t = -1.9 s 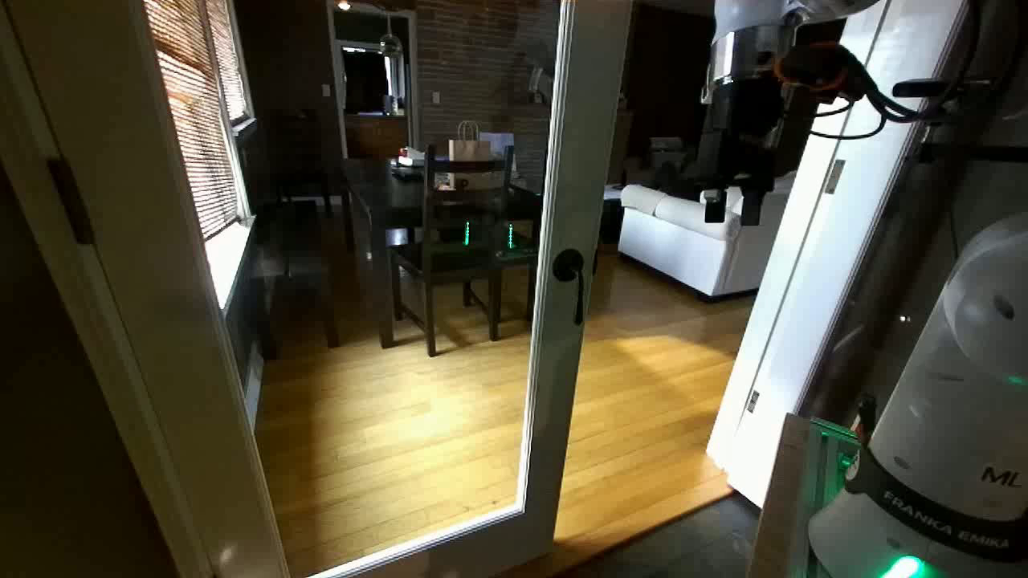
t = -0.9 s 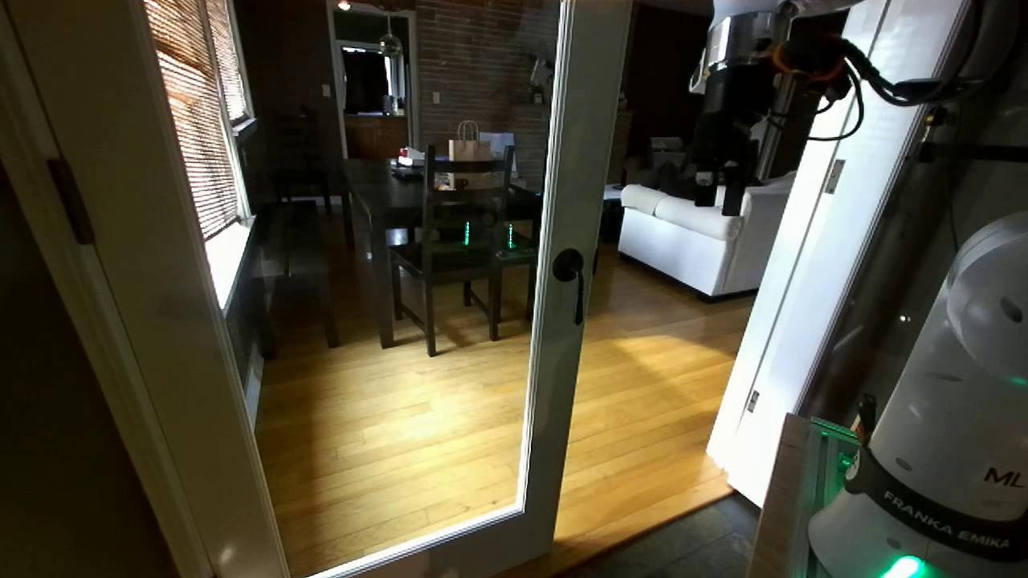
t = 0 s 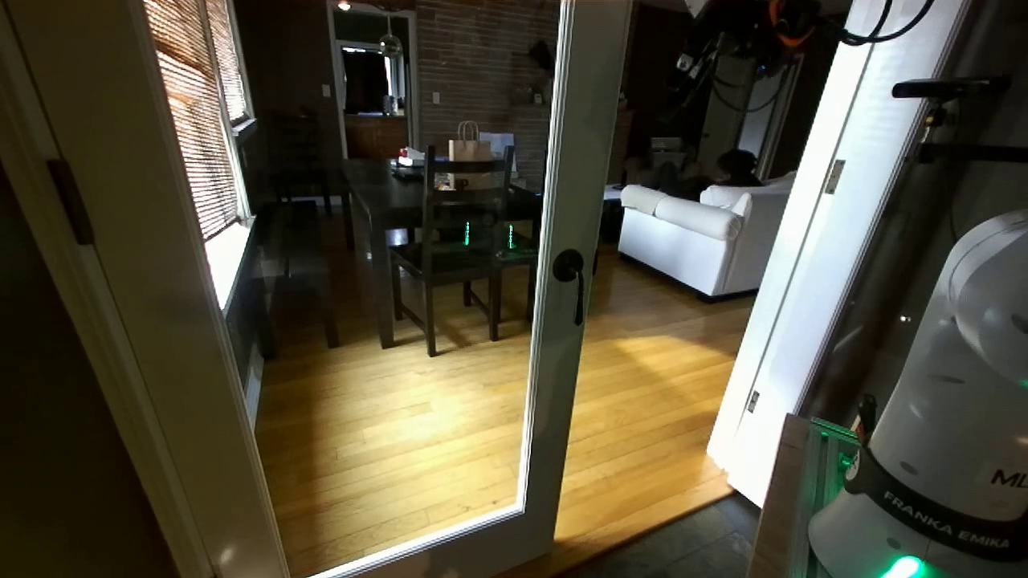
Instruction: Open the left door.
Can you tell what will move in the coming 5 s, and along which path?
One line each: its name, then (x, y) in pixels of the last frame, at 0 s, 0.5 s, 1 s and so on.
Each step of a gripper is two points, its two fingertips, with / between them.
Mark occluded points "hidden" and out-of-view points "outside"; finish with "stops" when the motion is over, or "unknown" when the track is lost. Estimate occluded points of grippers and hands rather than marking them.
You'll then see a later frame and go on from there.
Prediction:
white glass-paneled door: (347, 276) (347, 276) (347, 276) (347, 276) (347, 276) (348, 276) (348, 276) (353, 277) (363, 279) (372, 279) (378, 279)
black robot gripper: (652, 109)/(673, 117) (647, 102)/(666, 112) (640, 100)/(658, 109) (621, 100)/(635, 111) (609, 102)/(620, 114) (605, 104)/(616, 116) (602, 105)/(612, 118) (613, 101)/(622, 113) (637, 95)/(646, 106) (655, 95)/(664, 107) (660, 119)/(671, 132)

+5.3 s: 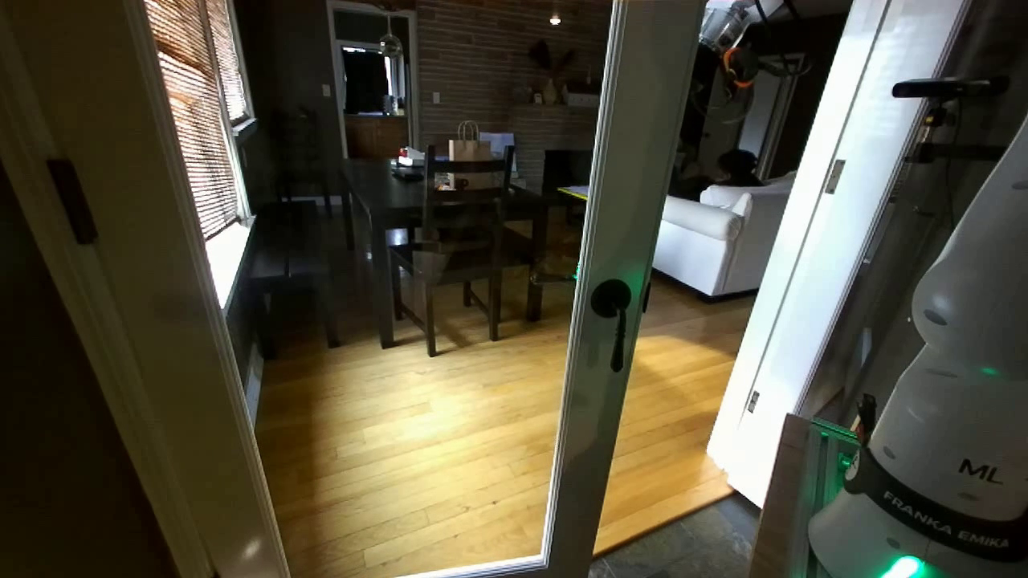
white glass-paneled door: (381, 279) (381, 279) (381, 279) (382, 279) (396, 279) (413, 279) (428, 279) (438, 279) stops
black robot gripper: (659, 141)/(671, 154) (659, 158)/(673, 171) (662, 162)/(676, 175) (666, 166)/(679, 179) (689, 172)/(701, 185) (707, 174)/(720, 187) (716, 175)/(729, 188) (718, 179)/(731, 192) (729, 185)/(742, 198) (745, 191)/(757, 204) (755, 194)/(768, 207)

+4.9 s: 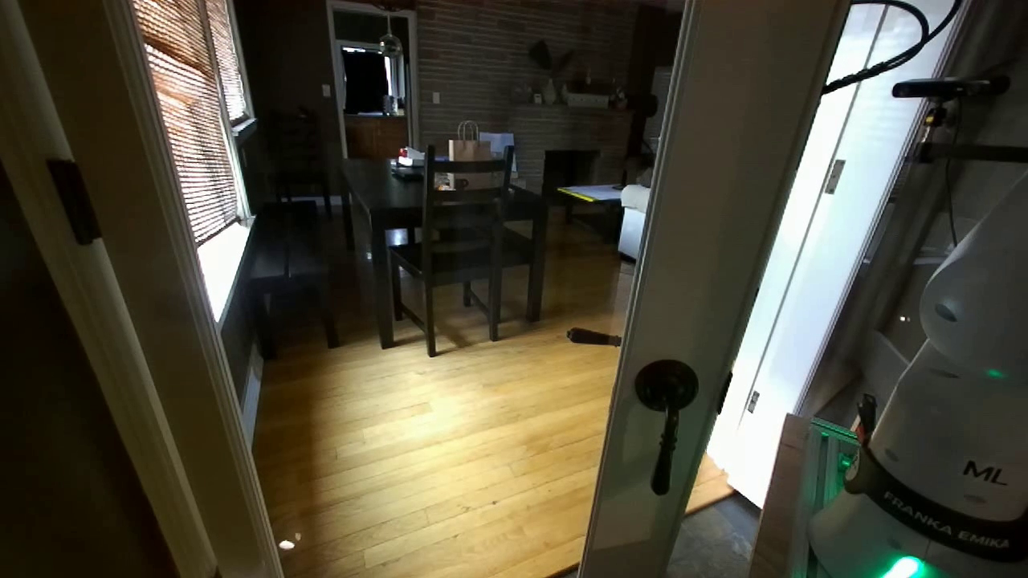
white glass-paneled door: (443, 279) (443, 279) (453, 279) (466, 279) (479, 279) (492, 279) (504, 279) (504, 279) (505, 279) (512, 279) (519, 279)
black robot gripper: (755, 194)/(768, 207) (755, 198)/(768, 210) (770, 202)/(784, 215) (789, 205)/(804, 218) (808, 209)/(824, 222) (819, 209)/(835, 222) (828, 208)/(844, 221) (819, 206)/(835, 218) stops

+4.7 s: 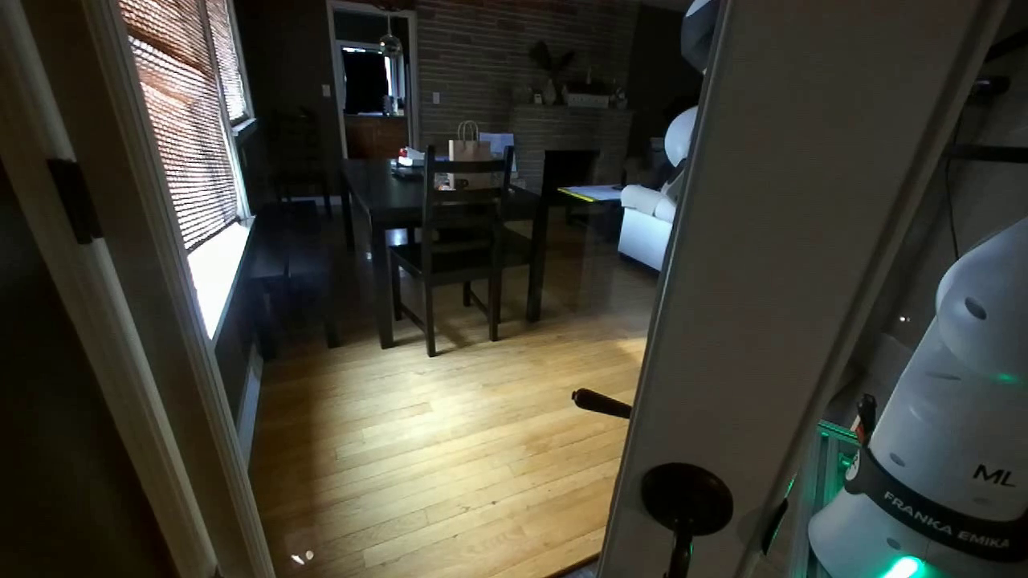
black robot gripper: (819, 209)/(835, 222) (813, 211)/(829, 224) (805, 213)/(821, 226) (792, 214)/(810, 226) (764, 204)/(785, 216) (731, 191)/(754, 201) (690, 180)/(719, 190) (642, 172)/(682, 181) (640, 176)/(675, 185) stops

